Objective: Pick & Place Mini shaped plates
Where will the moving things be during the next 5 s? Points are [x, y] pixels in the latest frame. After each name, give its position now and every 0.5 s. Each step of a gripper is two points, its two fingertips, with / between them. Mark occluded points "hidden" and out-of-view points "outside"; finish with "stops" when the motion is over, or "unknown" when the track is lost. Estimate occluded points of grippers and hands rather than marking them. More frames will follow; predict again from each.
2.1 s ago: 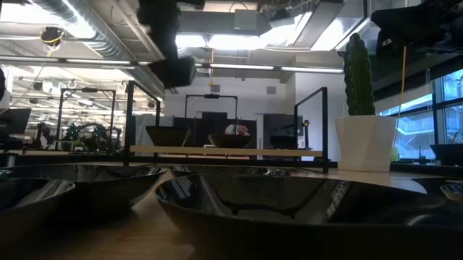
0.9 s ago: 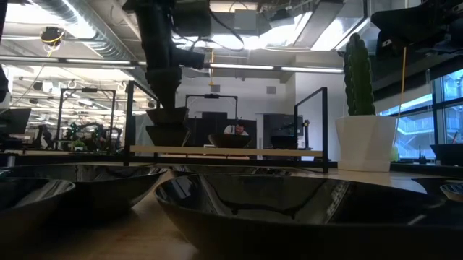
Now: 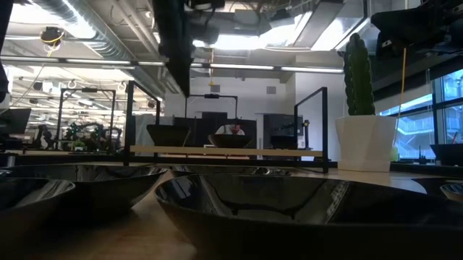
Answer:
robot's left gripper: [187, 92]/[186, 94] outside [150, 33]/[150, 33] [146, 40]/[146, 40] [146, 39]/[146, 39] [146, 39]/[145, 39] [143, 32]/[143, 31] [144, 33]/[144, 32] [144, 33]/[144, 33] [144, 38]/[144, 38] [144, 40]/[143, 40]
robot's right gripper: [372, 21]/[372, 22] [372, 26]/[372, 26] [365, 32]/[365, 32] [365, 32]/[365, 32] [365, 32]/[365, 32] [365, 32]/[365, 32] [365, 32]/[365, 32] [363, 34]/[363, 35] [330, 34]/[330, 34] [268, 86]/[264, 90] [256, 131]/[251, 140]

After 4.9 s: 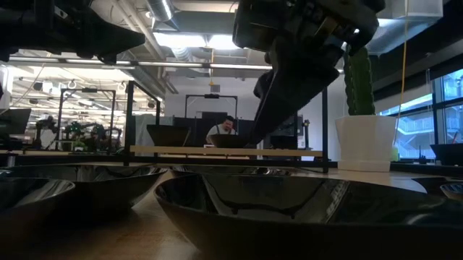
black oval mini plate: [230, 178] [230, 178] [231, 178] [234, 178] [245, 176] [232, 144] [229, 87] [231, 93] [229, 123] [231, 128] [232, 134]
robot's right gripper: [256, 129]/[250, 138] [254, 171]/[251, 174] [253, 172]/[250, 177] [252, 188]/[250, 192] [244, 184]/[243, 184] [233, 152]/[233, 152] [228, 82]/[228, 82] [232, 88]/[232, 88] [230, 117]/[230, 117] [233, 119]/[234, 119] [232, 118]/[234, 118]

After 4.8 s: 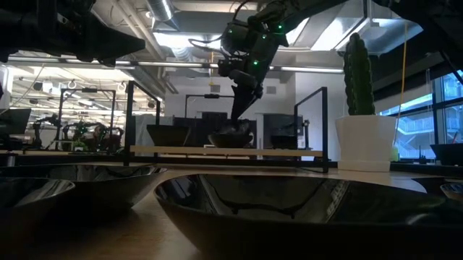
robot's right gripper: [232, 118]/[233, 118] [230, 109]/[233, 109] outside outside outside outside outside outside [399, 10]/[399, 10] [371, 42]/[370, 43] outside

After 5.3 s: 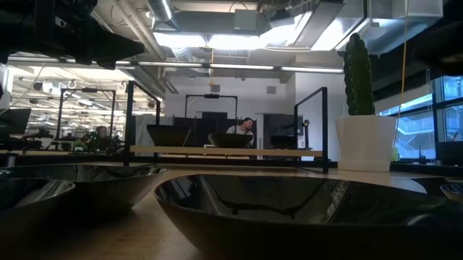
small black angular dish: [443, 190] [443, 190] [443, 190] [434, 184] [410, 155] [383, 106] [357, 57] [333, 35] [300, 58] [286, 89] [284, 106]
robot's right gripper: outside outside outside outside [436, 136]/[434, 136] [401, 15]/[400, 15] [394, 36]/[394, 37] [337, 30]/[337, 30] [291, 45]/[291, 45] [274, 106]/[274, 106] [276, 130]/[276, 130]

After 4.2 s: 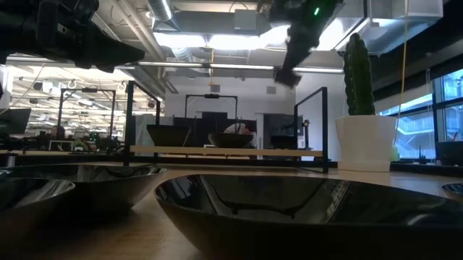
small black angular dish: [287, 78] [285, 96] [283, 113] [281, 131] [282, 131] [282, 133] [282, 136] stops
robot's right gripper: [282, 74]/[282, 74] [274, 120]/[274, 120] [276, 131]/[276, 131] [276, 132]/[276, 132] [277, 132]/[277, 132] [277, 133]/[277, 132] [277, 133]/[278, 131] [276, 136]/[277, 134] [280, 135]/[280, 134] [270, 115]/[271, 112] [273, 131]/[274, 128]

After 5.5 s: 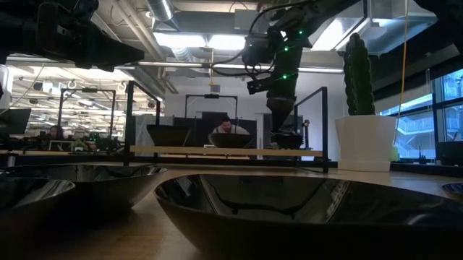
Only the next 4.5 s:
robot's right gripper: [275, 132]/[275, 130] [277, 134]/[277, 132] [277, 132]/[277, 129] [278, 131]/[279, 129] [280, 110]/[280, 108] [290, 111]/[287, 113] [285, 118]/[281, 120] [286, 128]/[283, 130] stops

